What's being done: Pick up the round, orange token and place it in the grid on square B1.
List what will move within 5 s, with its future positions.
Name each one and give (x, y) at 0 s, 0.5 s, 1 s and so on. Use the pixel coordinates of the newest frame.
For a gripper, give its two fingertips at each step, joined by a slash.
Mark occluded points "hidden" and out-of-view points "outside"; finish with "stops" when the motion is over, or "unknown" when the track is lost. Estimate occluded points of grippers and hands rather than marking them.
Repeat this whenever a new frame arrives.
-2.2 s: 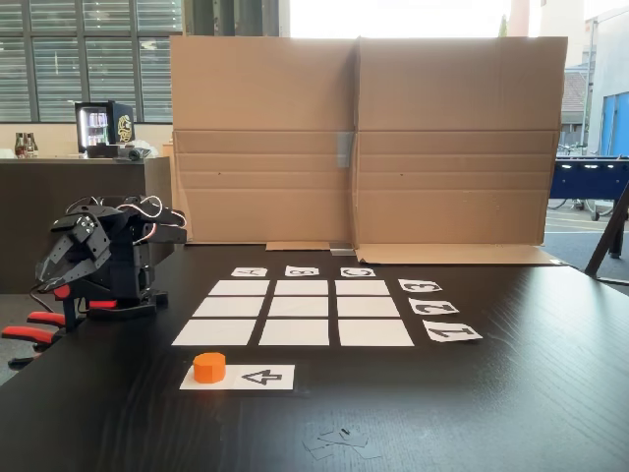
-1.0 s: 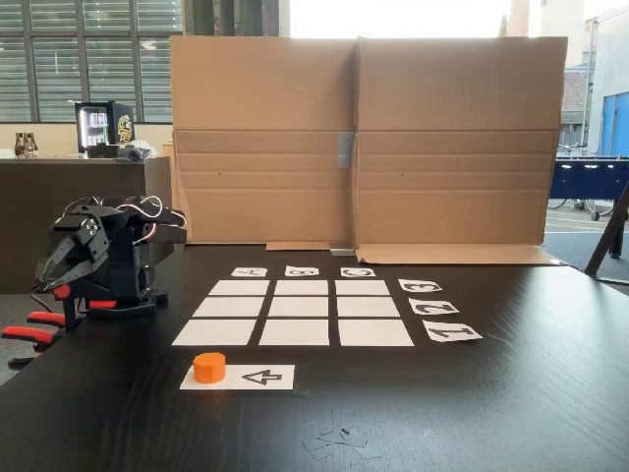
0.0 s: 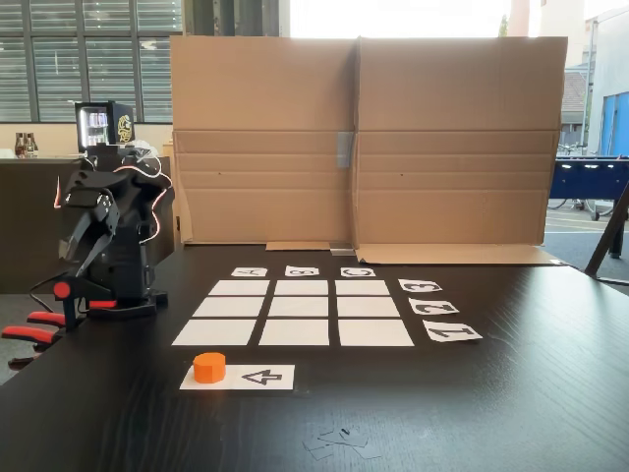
orange token: (209, 368) (209, 368) (209, 368) (209, 368) (209, 368) (209, 368) (209, 368) (209, 368) (210, 368) (212, 371) (230, 348)
black robot gripper: (66, 262)/(75, 278) (94, 246)/(96, 258) (133, 264)/(135, 265) (162, 292)/(180, 248) (178, 321)/(215, 281) (187, 340)/(236, 308) (195, 354)/(255, 327) (205, 358)/(271, 335) (203, 363)/(260, 355) (203, 368)/(234, 376) (221, 347)/(240, 357)

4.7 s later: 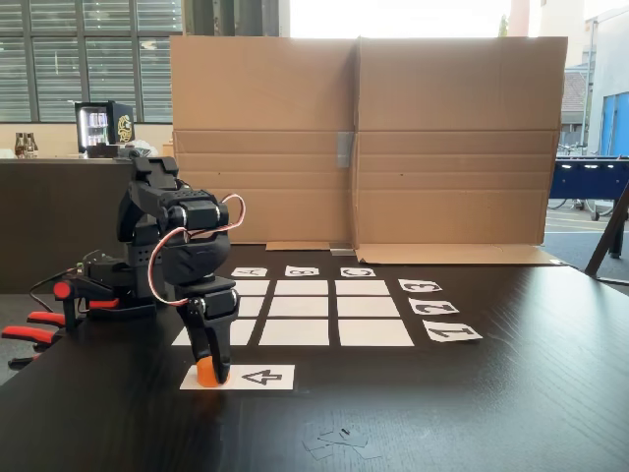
orange token: (212, 372) (241, 332) (271, 293) (300, 254) (287, 299) (284, 324) stops
black robot gripper: (203, 369)/(222, 383) (232, 333)/(253, 340) (261, 298)/(283, 297) (290, 263)/(313, 255) (277, 304)/(302, 304) (273, 327)/(297, 330) (272, 328)/(329, 321) (206, 315)/(244, 312) (139, 302)/(159, 304) (73, 289)/(74, 295) (74, 291)/(76, 297)

